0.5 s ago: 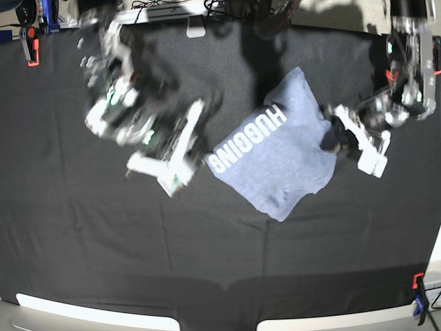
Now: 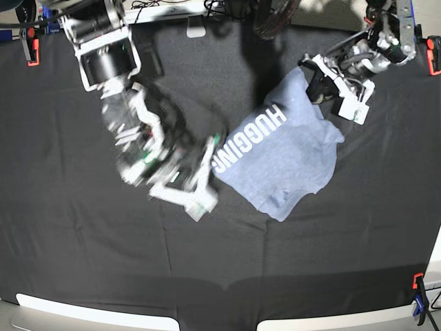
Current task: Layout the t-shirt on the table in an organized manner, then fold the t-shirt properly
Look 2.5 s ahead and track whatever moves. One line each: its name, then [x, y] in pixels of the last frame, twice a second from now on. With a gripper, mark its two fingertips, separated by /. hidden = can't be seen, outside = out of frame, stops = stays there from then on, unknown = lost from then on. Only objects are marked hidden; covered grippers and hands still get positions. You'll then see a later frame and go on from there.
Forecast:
blue t-shirt with white lettering: [281, 149] [287, 139] [290, 133] stops
robot's left gripper: [311, 101]/[311, 101] [345, 116]/[345, 116] [371, 106]/[371, 106] [394, 25]/[394, 25] outside outside
robot's right gripper: [219, 179]/[219, 179] [245, 119]/[245, 119] [195, 110]/[194, 110] [139, 2]/[139, 2] outside outside

